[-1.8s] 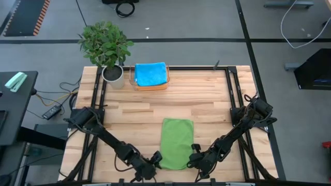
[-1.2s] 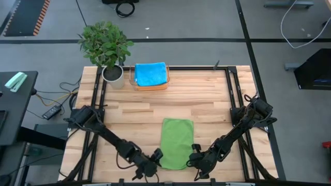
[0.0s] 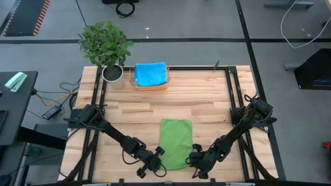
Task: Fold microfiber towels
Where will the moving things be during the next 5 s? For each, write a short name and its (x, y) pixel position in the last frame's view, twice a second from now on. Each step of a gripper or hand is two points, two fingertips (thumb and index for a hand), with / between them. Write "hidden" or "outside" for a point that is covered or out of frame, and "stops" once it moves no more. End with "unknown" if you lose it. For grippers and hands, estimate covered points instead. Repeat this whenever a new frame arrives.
green microfiber towel: (175, 144) (176, 151) (175, 153) (173, 148) (173, 144) (174, 143) stops
passerby's hand: outside outside outside outside outside (282, 9)/(280, 13) (306, 26)/(304, 31) (330, 43)/(327, 49) outside outside outside
robot's left gripper: (158, 167)/(158, 167) (161, 165)/(161, 165) (164, 165)/(164, 165) (160, 140)/(160, 140) (162, 132)/(162, 132) (163, 122)/(163, 125) (162, 135)/(162, 136) (162, 138)/(162, 138) (160, 137)/(160, 137) (163, 136)/(163, 136) (160, 143)/(160, 143)
robot's right gripper: (190, 166)/(190, 165) (192, 169)/(192, 168) (191, 168)/(191, 167) (185, 141)/(186, 140) (189, 141)/(189, 140) (189, 140)/(190, 139) (190, 142)/(193, 139) (188, 143)/(188, 143) (190, 138)/(190, 138) (180, 130)/(180, 130) (172, 132)/(172, 132)

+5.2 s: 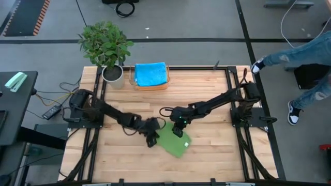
green microfiber towel: (173, 139) (169, 129) (169, 129) (168, 128) (167, 127) (165, 128) (163, 129) stops
passerby's hand: outside (303, 29)/(297, 32) (276, 29)/(273, 33) outside outside outside outside outside outside outside outside
robot's left gripper: (159, 137)/(159, 137) (164, 108)/(164, 109) (168, 129)/(168, 129) (169, 140)/(169, 140) (153, 120)/(153, 121) (156, 132)/(156, 132) (154, 120)/(154, 121) (145, 115)/(148, 117) (146, 119)/(152, 123) (146, 118)/(150, 121) (147, 118)/(147, 118)
robot's right gripper: (173, 131)/(173, 131) (172, 118)/(172, 118) (170, 115)/(170, 115) (177, 118)/(177, 118) (172, 117)/(173, 117) (177, 120)/(177, 120) (172, 134)/(172, 134) (176, 119)/(178, 117) (176, 120)/(180, 118) (172, 122)/(176, 119) (175, 119)/(175, 119)

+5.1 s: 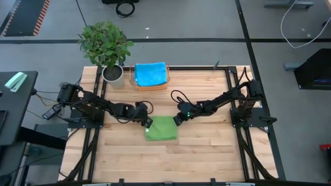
green microfiber towel: (161, 128) (161, 116) (155, 90) (151, 79) (150, 75) stops
robot's left gripper: (148, 117)/(149, 117) (150, 110)/(150, 110) (140, 86)/(141, 86) (136, 67)/(137, 67) (136, 63)/(136, 63) (137, 66)/(138, 66) (136, 64)/(139, 65) (144, 72)/(145, 73) (142, 69)/(142, 69) stops
robot's right gripper: (175, 118)/(175, 118) (171, 107)/(172, 107) (168, 82)/(168, 82) (167, 71)/(167, 71) (163, 64)/(163, 64) (165, 64)/(165, 64) (166, 61)/(169, 59) (161, 75)/(161, 75) (163, 72)/(163, 72) (165, 76)/(165, 76) (165, 79)/(165, 79)

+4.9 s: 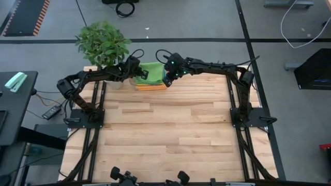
robot's left gripper: (141, 68)/(141, 68) (141, 68)/(141, 68) (141, 68)/(142, 68) (141, 68)/(142, 68) (147, 73)/(148, 73) (148, 73)/(148, 73) (146, 81)/(147, 81) (149, 77)/(149, 77) (146, 71)/(146, 71) (146, 66)/(147, 67) (149, 90)/(149, 90)
robot's right gripper: (165, 79)/(165, 79) (165, 75)/(165, 75) (164, 81)/(164, 81) (166, 79)/(166, 79) (159, 82)/(159, 82) (167, 84)/(167, 84) (167, 71)/(167, 70) (169, 69)/(169, 69) (165, 75)/(165, 75) (166, 80)/(166, 80) (176, 86)/(176, 86)

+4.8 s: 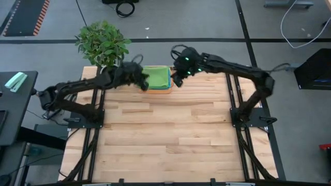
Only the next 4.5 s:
robot's left gripper: (149, 73)/(150, 74) (141, 99)/(141, 99) (132, 103)/(132, 103) (129, 110)/(129, 110) (128, 119)/(128, 119) stops
robot's right gripper: (170, 77)/(170, 77) (188, 98)/(188, 98) (193, 106)/(193, 106) (200, 105)/(200, 105) (201, 107)/(201, 107) (202, 111)/(202, 110) stops

